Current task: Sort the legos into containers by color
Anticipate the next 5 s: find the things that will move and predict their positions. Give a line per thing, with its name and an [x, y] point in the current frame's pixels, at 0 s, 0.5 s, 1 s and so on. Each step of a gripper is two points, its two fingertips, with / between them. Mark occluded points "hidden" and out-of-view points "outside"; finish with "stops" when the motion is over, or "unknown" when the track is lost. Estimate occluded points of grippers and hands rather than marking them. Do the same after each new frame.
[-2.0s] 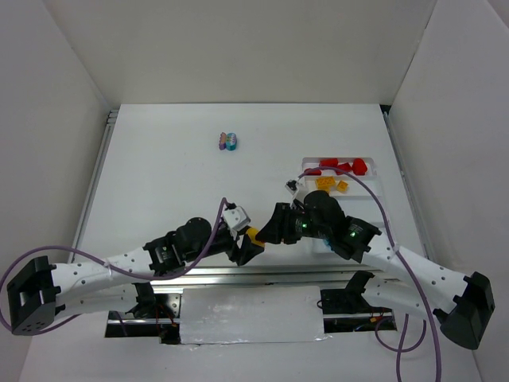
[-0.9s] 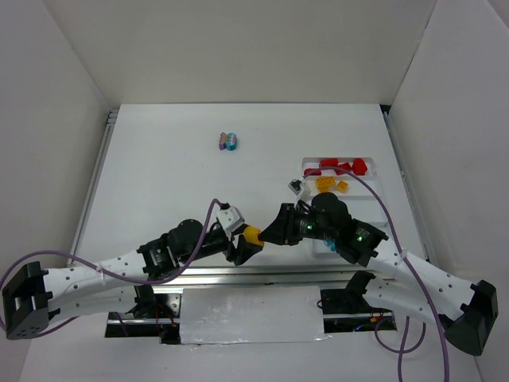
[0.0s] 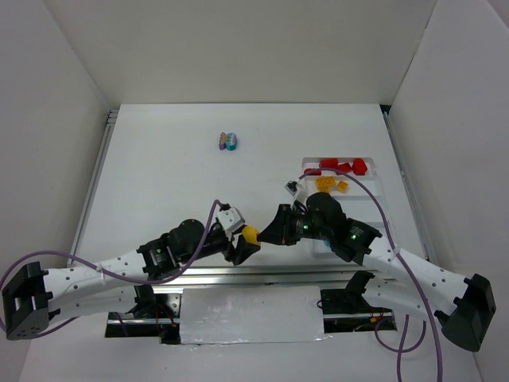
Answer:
rounded yellow lego: [251, 235] [251, 229] [249, 227] [245, 225] [246, 229] [247, 231] [249, 233] [256, 232] [257, 230] [263, 216] [299, 186]
robot's left gripper: [249, 228]/[260, 246] [249, 223]/[260, 239] [244, 223]/[256, 238] [240, 222]/[252, 236] [242, 226]/[253, 240] [242, 227]/[253, 242] [245, 232]/[255, 247] [254, 226]/[262, 244] [256, 224]/[264, 243] [250, 211]/[267, 234] [216, 206]/[241, 218]
robot's right gripper: [258, 238]/[260, 237] [263, 230]/[265, 230] [278, 213]/[280, 214] [339, 171]/[342, 174] [341, 161]/[356, 176] [319, 166]/[339, 179] [296, 178]/[320, 187] [262, 223]/[276, 223] [258, 230]/[263, 230] [259, 218]/[266, 219] [304, 179]/[312, 184]

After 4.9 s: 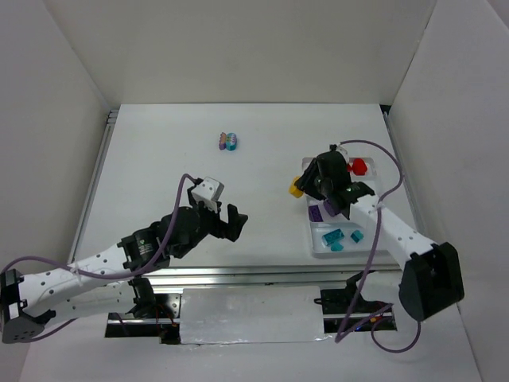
rounded yellow lego: [297, 187] [308, 181] [313, 178] [327, 182] [330, 185] [322, 186] [321, 186] hidden [321, 186] stops
purple lego with orange print: [223, 141] [223, 141] [223, 141] [223, 141] [223, 141] [223, 141] [223, 141] [223, 141] [223, 141] hidden [259, 214]
rounded teal printed lego: [231, 142] [231, 142] [231, 142] [231, 142] [231, 142] [231, 142] [231, 142] [231, 142] [231, 142] [246, 177] [265, 222]
large stepped yellow lego: hidden [325, 185] [326, 185] [335, 186] [340, 186] [340, 186] [340, 186] hidden [340, 186] stops
robot's left gripper: [221, 203]/[247, 215] [212, 210]/[237, 223] [213, 212]/[238, 225] [214, 212]/[239, 225] [214, 212]/[239, 225] [213, 213]/[238, 225] [186, 183]/[212, 178] [215, 139]/[237, 138] [222, 141]/[238, 142] [230, 172]/[245, 179] [263, 209]/[273, 230]
robot's right gripper: [297, 183]/[305, 187] [308, 175]/[317, 180] [313, 173]/[321, 178] [334, 178]/[341, 183] [332, 178]/[340, 183] [319, 179]/[333, 187] [302, 166]/[325, 176] [289, 187]/[311, 191] [284, 202]/[303, 202] [295, 195]/[313, 199] [274, 221]/[285, 223]

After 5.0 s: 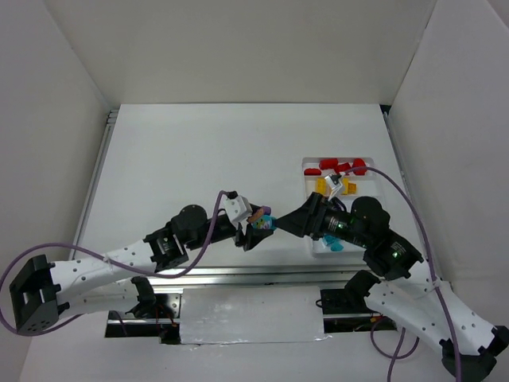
purple lego with orange print: [259, 214] [267, 222] [276, 219] [284, 208] [272, 216] [270, 231] [270, 236] [267, 233] [265, 229] [254, 211] [252, 192]
rounded teal printed lego: [265, 223] [269, 233] [278, 231] [287, 220] [280, 226] [280, 239] [279, 244] [276, 242] [274, 239] [274, 227] [312, 205]
robot's left gripper: [263, 210]/[273, 230] [270, 221]/[279, 244] [265, 214]/[280, 242] [248, 201]/[270, 220] [250, 201]/[261, 223] [267, 224]/[265, 250] [270, 233]/[267, 247] [275, 234]/[271, 249] [272, 233]/[270, 244] [261, 212]/[261, 224] [257, 195]/[261, 203]
robot's right gripper: [274, 221]/[285, 224] [270, 229]/[277, 231] [272, 230]/[278, 229] [294, 206]/[302, 204] [278, 222]/[282, 215] [279, 235]/[281, 227] [277, 241]/[278, 232] [275, 238]/[275, 229] [272, 235]/[274, 226] [271, 226]/[274, 219] [310, 196]/[319, 200]

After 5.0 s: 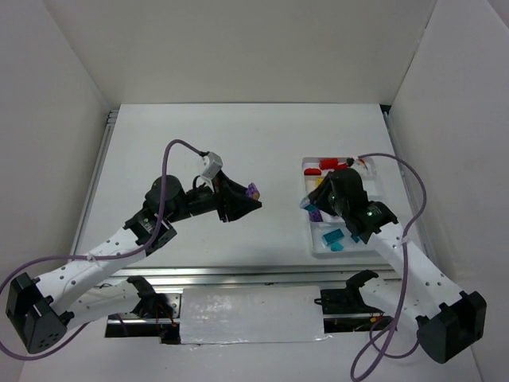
purple lego with orange print: [252, 193] [248, 188] [248, 191] [252, 194] [254, 196] [254, 196] [254, 197] [254, 197] [255, 198] [269, 198] [295, 216]
rounded teal printed lego: [310, 204] [332, 225] [326, 233] [323, 230] [323, 228] [325, 225] [322, 224] [318, 232] [319, 236] [320, 242] [321, 243]
robot's left gripper: [257, 195]/[261, 203] [250, 191]/[256, 197] [251, 193]/[257, 200] [256, 197]/[261, 204] [256, 198]/[262, 205] [257, 199]/[262, 206] [257, 199]/[262, 206] [257, 199]/[262, 207] [258, 201]/[263, 208] [269, 198]/[274, 205] [302, 221]/[303, 233]
robot's right gripper: [310, 196]/[319, 200] [337, 218]/[344, 226] [325, 221]/[333, 228] [322, 219]/[329, 224] [335, 222]/[341, 229] [330, 215]/[337, 222] [322, 214]/[330, 221] [318, 216]/[332, 228] [319, 219]/[333, 231] [322, 203]/[339, 216] [299, 207]/[313, 218]

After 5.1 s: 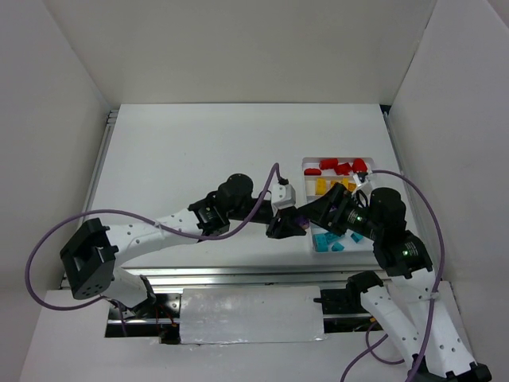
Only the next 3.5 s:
purple lego with orange print: [301, 221] [303, 217] [307, 212] [344, 207] [351, 209] stops
robot's left gripper: [305, 220]/[306, 232] [305, 218]/[306, 229] [299, 197]/[309, 223] [234, 180]/[260, 187] [209, 199]/[235, 207] [154, 194]/[185, 189] [77, 199]/[110, 183] [72, 205]/[106, 191]
robot's right gripper: [298, 209]/[311, 218] [300, 219]/[302, 220] [304, 211]/[308, 215] [346, 200]/[350, 206] [352, 191]/[365, 211] [330, 165]/[356, 178] [413, 227]/[441, 232] [408, 237]/[436, 241]

